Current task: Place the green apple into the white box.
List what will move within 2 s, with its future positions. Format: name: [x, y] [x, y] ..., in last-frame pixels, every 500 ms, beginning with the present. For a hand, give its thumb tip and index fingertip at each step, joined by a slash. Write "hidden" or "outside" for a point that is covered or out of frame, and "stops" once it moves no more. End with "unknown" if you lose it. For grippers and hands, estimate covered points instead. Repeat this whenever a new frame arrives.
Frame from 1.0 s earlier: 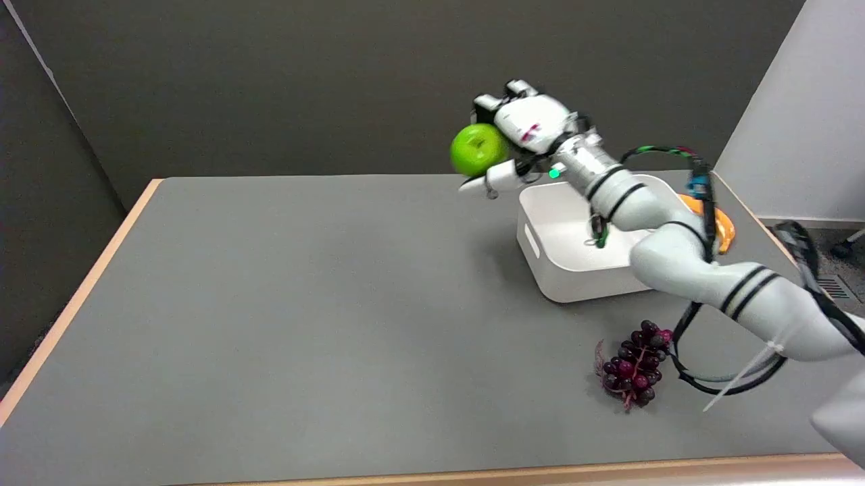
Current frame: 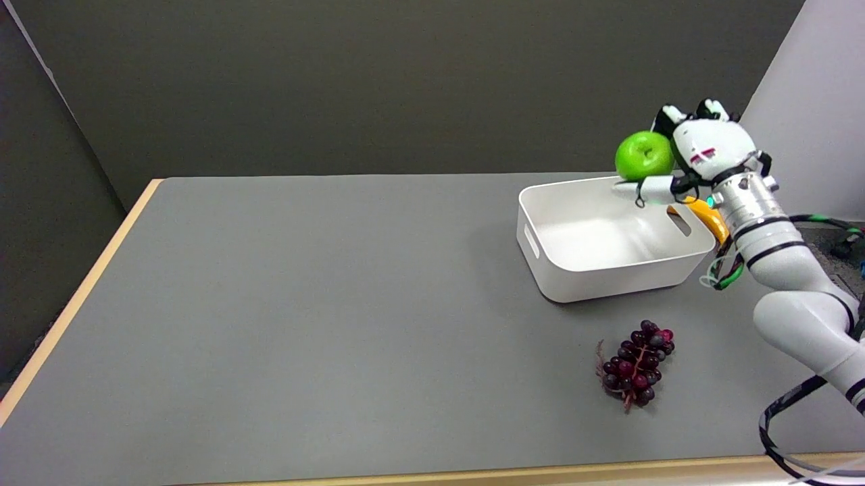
green apple: [643, 158] [632, 202] [627, 218] [631, 229] [638, 224]
five-fingered robot hand: [615, 188]/[654, 132] [607, 228]/[638, 177] [605, 234]/[625, 187] [598, 225]/[619, 172] [595, 196]/[629, 123]

